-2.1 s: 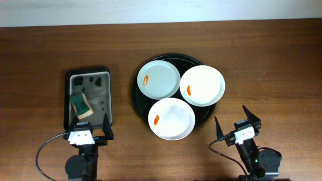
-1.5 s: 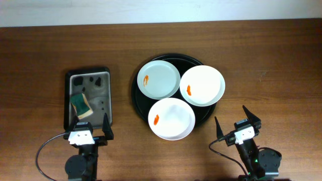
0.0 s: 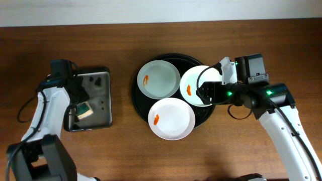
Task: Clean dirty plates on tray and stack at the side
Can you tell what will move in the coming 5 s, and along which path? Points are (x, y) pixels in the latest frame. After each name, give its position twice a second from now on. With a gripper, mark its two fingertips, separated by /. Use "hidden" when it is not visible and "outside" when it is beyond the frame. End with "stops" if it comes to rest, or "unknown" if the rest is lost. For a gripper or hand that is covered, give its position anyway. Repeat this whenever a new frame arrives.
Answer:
green and yellow sponge: (82, 109) (82, 107) (91, 102) (138, 72) (152, 79) (149, 86) (149, 85) (147, 83) (142, 81) stops
pale blue plate: (158, 79) (158, 79) (158, 79) (158, 79) (159, 80) (159, 80) (158, 80) (160, 81) (163, 81) (172, 66) (189, 56)
pinkish white plate: (172, 119) (172, 119) (172, 119) (172, 119) (172, 119) (173, 119) (174, 119) (177, 119) (183, 120) stops
robot's left gripper: (70, 107)/(83, 99) (81, 105)/(81, 105) (89, 97)/(89, 97) (131, 72)/(131, 72) (150, 79)/(150, 79) (148, 84)/(148, 84) (148, 84)/(148, 84) (144, 81)/(144, 81) (142, 76)/(142, 76) (146, 77)/(146, 77) (146, 77)/(146, 77)
robot's right gripper: (197, 92)/(215, 92) (198, 93)/(215, 92) (198, 93)/(215, 92) (178, 79)/(189, 80) (173, 84)/(179, 86) (173, 90)/(179, 92) (176, 85)/(178, 85) (177, 85)/(177, 85) (183, 80)/(183, 80) (191, 62)/(192, 62) (194, 57)/(195, 57)

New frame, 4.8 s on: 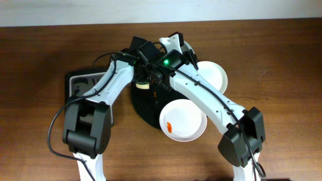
green and yellow sponge: (143, 82) (145, 82) (146, 82) (118, 89) (85, 94) (89, 90) (91, 89) (92, 90) (92, 92) (105, 90) (152, 86)
pale blue plate: (179, 57) (209, 56) (250, 69) (278, 85) stops
cream white plate: (205, 81) (205, 81) (205, 81) (205, 81) (205, 81) (205, 81) (205, 81) (205, 81) (203, 81) (196, 82) (186, 88)
pinkish white plate: (183, 120) (183, 120) (183, 120) (183, 120) (183, 120) (183, 120) (183, 120) (183, 120) (183, 120) (178, 121) (160, 122)
rectangular metal pan: (89, 100) (89, 100) (89, 100) (89, 100) (88, 99) (86, 97) (84, 96) stops
robot's left gripper: (145, 77)/(145, 77) (146, 77)/(146, 77) (148, 77)/(148, 77) (136, 72)/(136, 72) (87, 102)/(87, 102) (107, 99)/(107, 99) (86, 99)/(86, 99) (89, 86)/(89, 86) (91, 85)/(91, 85) (97, 84)/(97, 84) (177, 77)/(177, 77)
robot's right gripper: (195, 57)/(195, 57) (194, 61)/(194, 61) (299, 89)/(299, 89) (265, 60)/(276, 67) (234, 69)/(246, 73) (234, 70)/(246, 74) (234, 70)/(247, 74) (222, 79)/(233, 82) (226, 78)/(226, 78) (215, 84)/(215, 84) (213, 85)/(213, 85)

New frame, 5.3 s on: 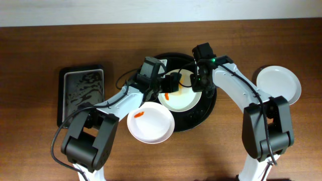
green and yellow sponge: (177, 84) (174, 85) (167, 84) (161, 81) (157, 82) (156, 82) (156, 81) (112, 88) (70, 98) (72, 101) (72, 101)
cream white plate: (180, 90) (179, 83) (177, 83) (192, 80) (206, 70) (205, 70) (252, 79) (276, 83) stops
pinkish white plate: (150, 123) (143, 136) (141, 142) (141, 143) (141, 143) (141, 143) (141, 143) (141, 143) (141, 143) (153, 126) (172, 98)
robot's left gripper: (177, 83)/(177, 83) (174, 82)/(174, 82) (162, 81)/(162, 81) (155, 74)/(155, 74) (156, 78)/(156, 78) (157, 78)/(157, 78) (157, 77)/(157, 77) (123, 66)/(123, 66) (66, 97)/(66, 97) stops
robot's right gripper: (201, 87)/(201, 87) (199, 78)/(199, 78) (198, 82)/(198, 82) (216, 74)/(216, 74) (219, 64)/(220, 64) (217, 67)/(217, 67) (297, 89)/(297, 89) (276, 67)/(288, 77) (160, 135)/(172, 133) (167, 138)/(168, 138) (184, 89)/(194, 82)

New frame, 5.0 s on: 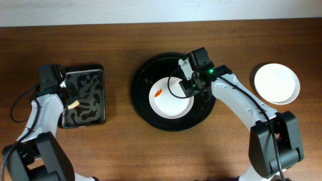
green and yellow sponge: (72, 101) (79, 99) (85, 97) (90, 96) (93, 97) (94, 98) (91, 96) (90, 98) (121, 90) (163, 83) (165, 99)
robot's left gripper: (68, 97)/(68, 97) (71, 96)/(71, 96) (80, 95)/(80, 95) (83, 96)/(85, 95) (82, 95)/(86, 94) (84, 95)/(90, 94) (96, 97)/(97, 97) (91, 95)/(91, 95) (98, 79)/(98, 79) (166, 87)/(166, 87) (170, 100)/(170, 100)
robot's right gripper: (184, 89)/(194, 82) (184, 106)/(188, 108) (192, 104)/(197, 104) (196, 95)/(197, 95) (196, 97)/(197, 97) (196, 97)/(197, 97) (196, 97)/(197, 97) (197, 98)/(198, 98) (193, 108)/(199, 110) (199, 101)/(199, 101) (200, 101)/(200, 101)

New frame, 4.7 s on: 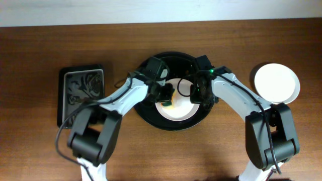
green and yellow sponge: (168, 99) (163, 99) (153, 92) (151, 90) (152, 90) (153, 87) (158, 86) (172, 93) (181, 100) (174, 98) (167, 97)
pinkish white plate: (177, 100) (177, 99) (165, 94) (162, 94) (184, 92) (198, 85) (199, 90) (197, 96) (197, 96) (198, 97) (202, 87)
robot's left gripper: (171, 98)/(171, 98) (164, 96)/(164, 96) (148, 87)/(148, 87) (149, 86)/(149, 86) (149, 83)/(149, 83) (153, 84)/(153, 84) (159, 80)/(159, 80) (178, 92)/(178, 92) (183, 97)/(183, 97) (172, 94)/(172, 94) (166, 90)/(166, 90)
robot's right gripper: (200, 101)/(200, 101) (199, 101)/(200, 101) (201, 100)/(201, 100) (179, 97)/(183, 97) (205, 87)/(205, 86) (217, 72)/(217, 72) (215, 82)/(215, 82) (214, 86)/(214, 86) (214, 86)/(214, 86) (214, 87)/(214, 87) (218, 76)/(218, 76)

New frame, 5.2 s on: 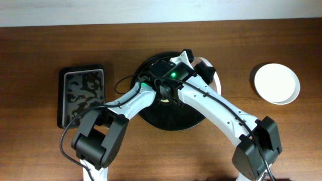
green and yellow sponge: (166, 97) (169, 98) (172, 99) (171, 99) (164, 97) (149, 95) (102, 91) (83, 93) (83, 96) stops
pinkish white plate: (204, 79) (201, 87) (198, 95) (198, 95) (204, 84) (208, 76) (205, 84) (197, 86) (238, 77) (282, 74) (277, 83)
robot's left gripper: (166, 91)/(166, 91) (179, 89)/(179, 89) (185, 101)/(185, 101) (165, 91)/(165, 91) (157, 89)/(157, 89) (158, 89)/(158, 89) (104, 74)/(104, 74) (72, 97)/(95, 94) (70, 75)/(96, 70) (71, 75)/(96, 70) (74, 79)/(100, 77)
robot's right gripper: (213, 70)/(214, 70) (214, 89)/(214, 89) (213, 90)/(213, 90) (216, 90)/(216, 90) (219, 66)/(219, 66) (219, 65)/(219, 65) (221, 73)/(221, 73) (215, 75)/(215, 75) (245, 66)/(246, 66) (297, 94)/(300, 98) (235, 74)/(249, 75)

